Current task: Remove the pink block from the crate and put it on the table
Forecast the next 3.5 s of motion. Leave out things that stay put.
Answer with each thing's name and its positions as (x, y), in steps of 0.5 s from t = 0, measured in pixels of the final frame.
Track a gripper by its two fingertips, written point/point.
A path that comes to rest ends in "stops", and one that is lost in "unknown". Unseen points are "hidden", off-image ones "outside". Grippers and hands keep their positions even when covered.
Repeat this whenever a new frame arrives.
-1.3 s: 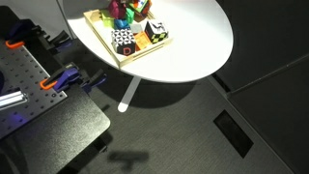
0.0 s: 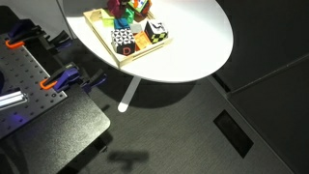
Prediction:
pink block: (116, 8) (116, 0) hidden (102, 0) (95, 3) stops
robot gripper: (111, 4)/(123, 8) outside outside outside (91, 0)/(104, 4) (90, 1)/(104, 5) outside outside

